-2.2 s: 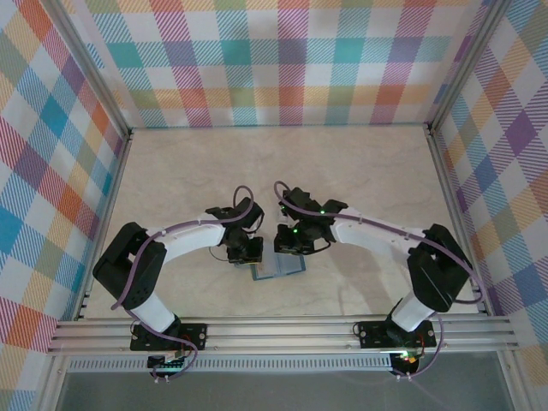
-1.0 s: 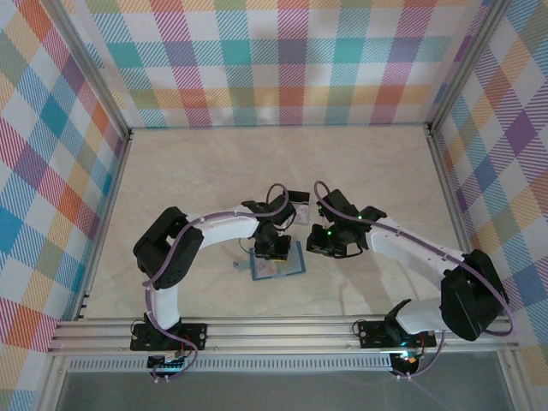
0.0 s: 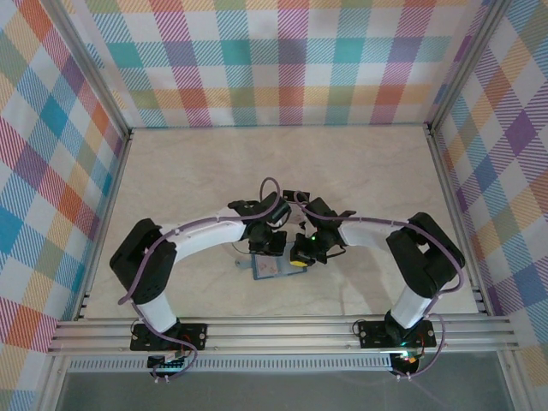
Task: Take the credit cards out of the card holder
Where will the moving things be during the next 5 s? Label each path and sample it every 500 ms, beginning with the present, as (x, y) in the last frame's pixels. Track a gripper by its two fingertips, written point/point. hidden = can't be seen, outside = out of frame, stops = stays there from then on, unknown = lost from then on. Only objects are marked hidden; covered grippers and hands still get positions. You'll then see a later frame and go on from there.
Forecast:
robot's left gripper: (276, 252)/(278, 252) (253, 261)/(254, 261) (254, 263)/(255, 263) (253, 264)/(255, 264) (253, 264)/(255, 264) (253, 264)/(255, 264) (253, 264)/(254, 264) (253, 264)/(255, 264) (252, 264)/(254, 264) (252, 264)/(254, 264) (249, 260)/(251, 260)
robot's right gripper: (291, 262)/(293, 262) (277, 254)/(280, 255) (274, 257)/(278, 259) (273, 258)/(276, 259) stops

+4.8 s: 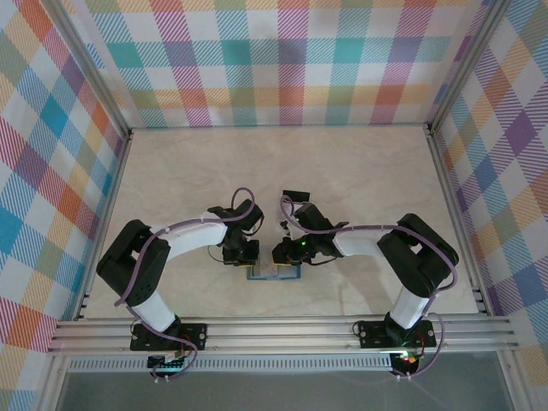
pink credit card: (269, 262) (270, 262) (277, 261) (287, 259) (294, 231) (296, 210) (298, 202) (298, 205) (296, 209) (296, 210) hidden
robot's left gripper: (248, 264)/(250, 263) (258, 259)/(260, 259) (257, 262)/(259, 262) (255, 262)/(257, 262) (252, 251)/(254, 251) (253, 251)/(256, 251) (251, 251)/(254, 251) (247, 250)/(250, 250) (245, 251)/(248, 250) (239, 256)/(242, 256) (238, 263)/(241, 263)
robot's right gripper: (271, 262)/(274, 262) (275, 263)/(276, 264) (284, 261)/(285, 261) (289, 258)/(290, 258) (299, 228)/(300, 228) (301, 206)/(302, 205) (299, 198)/(299, 197) (302, 205)/(302, 205) (301, 203)/(302, 195) (286, 201)/(291, 194) (273, 229)/(278, 228)

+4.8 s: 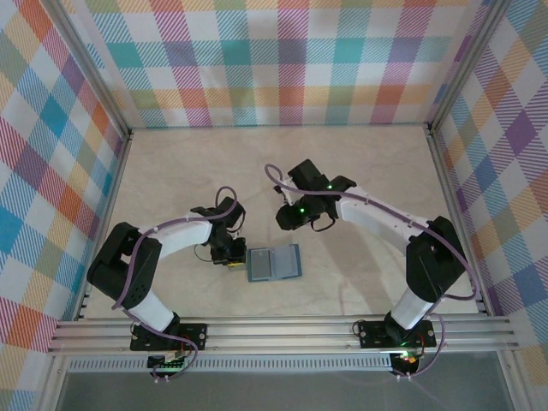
blue card holder: (273, 263) (273, 263) (273, 263) (273, 263) (274, 263) (274, 264) (286, 265) (287, 265) (287, 265) (288, 266) (283, 266)
black credit card: (260, 264) (260, 265) (261, 265) (261, 265) (262, 265) (262, 265) (275, 266) (274, 267) (274, 267) (276, 267) (271, 267)
robot's left gripper: (238, 263)/(241, 262) (238, 260)/(241, 259) (236, 267)/(238, 267) (236, 267)/(237, 267) (236, 267)/(237, 267) (236, 267)/(237, 267) (247, 260)/(249, 259) (259, 262)/(260, 262) (263, 260)/(264, 260) (285, 267)/(286, 267) (281, 268)/(281, 268)
robot's right gripper: (280, 223)/(286, 220) (262, 249)/(266, 248) (253, 263)/(255, 264) (251, 263)/(259, 264) (263, 262)/(275, 261) (275, 261)/(292, 258) (276, 261)/(291, 259) (281, 258)/(295, 256) (299, 258)/(313, 257) (310, 266)/(319, 267) (300, 265)/(305, 266)

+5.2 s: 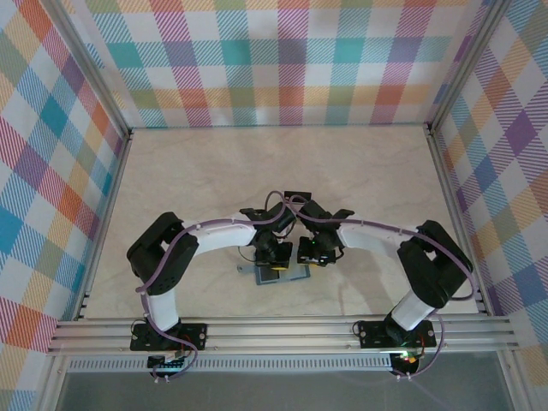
robot's left gripper: (284, 268)/(284, 268) (283, 264)/(284, 264) (260, 261)/(262, 261) (258, 266)/(259, 266) (258, 267)/(259, 267) (258, 267)/(259, 267) (259, 264)/(260, 264) stops
robot's right gripper: (302, 262)/(309, 263) (296, 253)/(302, 255) (281, 253)/(287, 254) (275, 258)/(281, 260) (273, 262)/(278, 264) (276, 263)/(281, 263) (276, 261)/(284, 262) (278, 260)/(287, 262) (277, 263)/(285, 264) (278, 263)/(282, 264) (285, 260)/(285, 260)

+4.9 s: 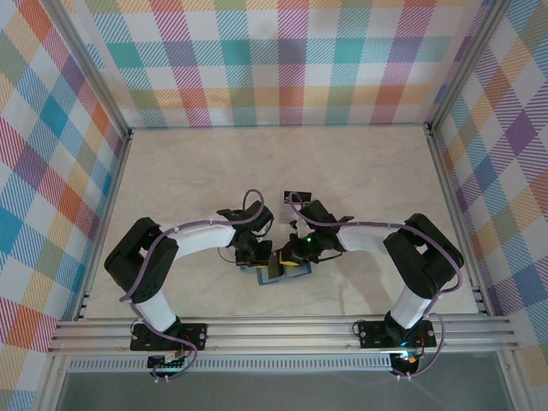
blue card holder: (283, 265) (282, 265) (271, 264) stops
black credit card: (276, 264) (288, 261) (292, 252) (292, 218) (295, 200) stops
robot's left gripper: (263, 265)/(264, 265) (261, 263)/(261, 263) (250, 261)/(251, 261) (242, 250)/(247, 250) (224, 250)/(234, 250) (222, 249)/(231, 248) (223, 250)/(232, 250) (223, 251)/(232, 250) (213, 248)/(233, 247) (183, 227)/(214, 224) (157, 217)/(185, 208)
robot's right gripper: (281, 261)/(282, 261) (294, 257)/(295, 257) (295, 247)/(296, 247) (295, 219)/(295, 218) (297, 195)/(297, 194) (300, 194)/(300, 193) (298, 189)/(299, 180) (299, 190)/(301, 179) (301, 180)/(306, 164) (337, 197)/(363, 180) (360, 206)/(389, 204)

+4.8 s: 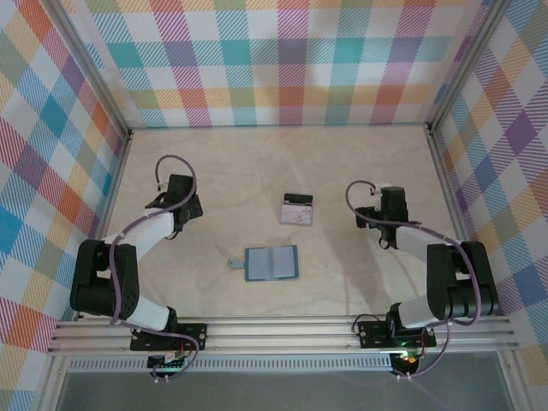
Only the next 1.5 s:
robot's left gripper: (159, 214)/(189, 206) (163, 209)/(191, 201) (175, 205)/(203, 203) (174, 205)/(203, 203)
robot's right gripper: (362, 212)/(391, 208) (358, 196)/(387, 194) stops

